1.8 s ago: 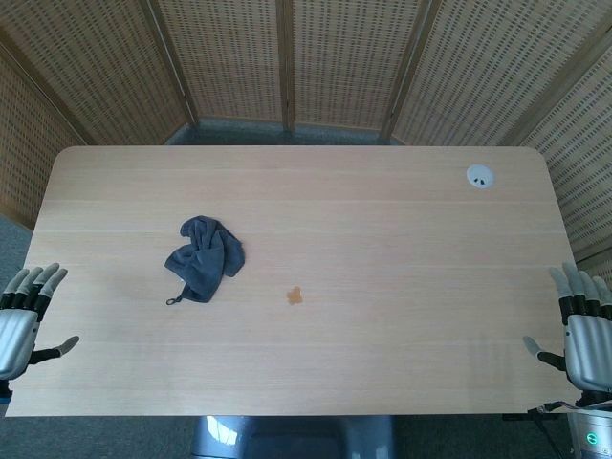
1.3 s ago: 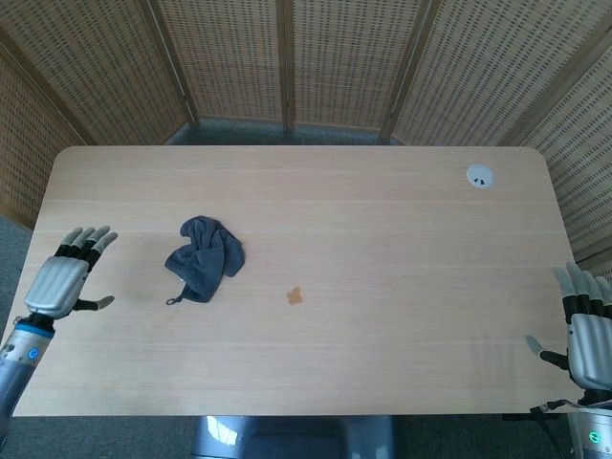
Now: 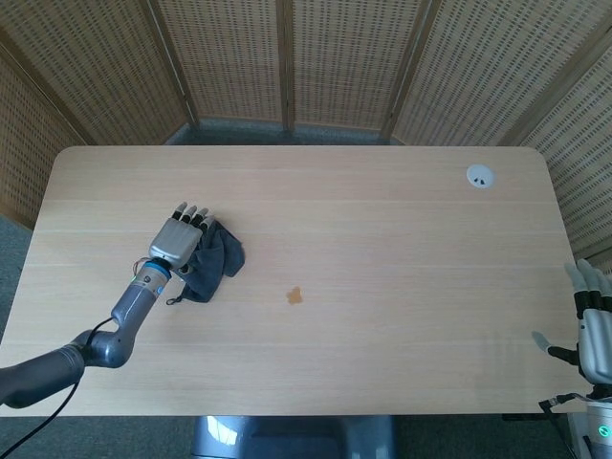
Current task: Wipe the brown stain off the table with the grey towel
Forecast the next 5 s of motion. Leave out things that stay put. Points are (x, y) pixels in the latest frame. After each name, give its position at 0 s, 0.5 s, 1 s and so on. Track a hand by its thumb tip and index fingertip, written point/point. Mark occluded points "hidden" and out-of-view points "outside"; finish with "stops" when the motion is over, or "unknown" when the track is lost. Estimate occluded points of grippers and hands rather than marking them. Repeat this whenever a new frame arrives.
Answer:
grey towel: (205, 257) (205, 258) (202, 264) (210, 267) (228, 271) (250, 292) (269, 301) (294, 295) (306, 289) (313, 291) (309, 297)
left robot hand: (196, 269)/(213, 218) (200, 269)/(216, 230) (199, 268)/(208, 247) (207, 269)/(214, 255) (222, 275)/(229, 262) (243, 298)/(248, 291) (265, 308)/(272, 304) (295, 301)/(301, 297) (311, 294)/(317, 289) (320, 295)/(327, 289) (316, 300)/(322, 293)

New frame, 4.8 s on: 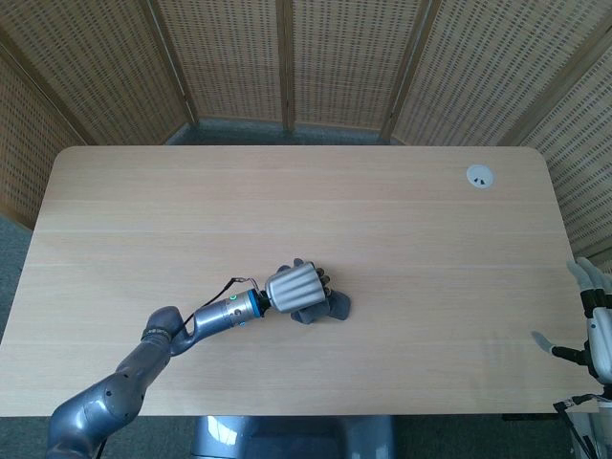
grey towel: (312, 296) (305, 300) (276, 293) (284, 290) (291, 287) (274, 281) (269, 279) (291, 278) (316, 282) (296, 285) (242, 272)
left robot hand: (320, 299)/(326, 293) (310, 301)/(316, 294) (272, 293)/(278, 283) (281, 288)/(289, 279) (290, 284)/(297, 275) (269, 281)/(275, 271) (264, 278)/(271, 268) (289, 274)/(297, 266) (311, 278)/(319, 270) (292, 281)/(300, 273) (236, 269)/(245, 258)

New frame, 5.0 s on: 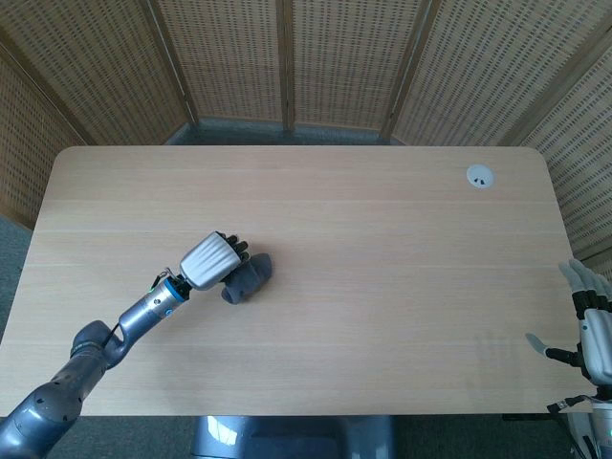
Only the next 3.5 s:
grey towel: (242, 272) (213, 239) (211, 241) (182, 250) (167, 275) (156, 287) stops
left robot hand: (236, 269)/(245, 258) (195, 243)/(206, 225) (191, 243)/(202, 224) (165, 254)/(183, 215) (138, 276)/(166, 215) (112, 305)/(144, 246) (125, 316)/(153, 257) (122, 305)/(142, 241)
right robot hand: (527, 334)/(560, 264) (527, 335)/(559, 265) (525, 335)/(558, 265) (521, 336)/(551, 266) stops

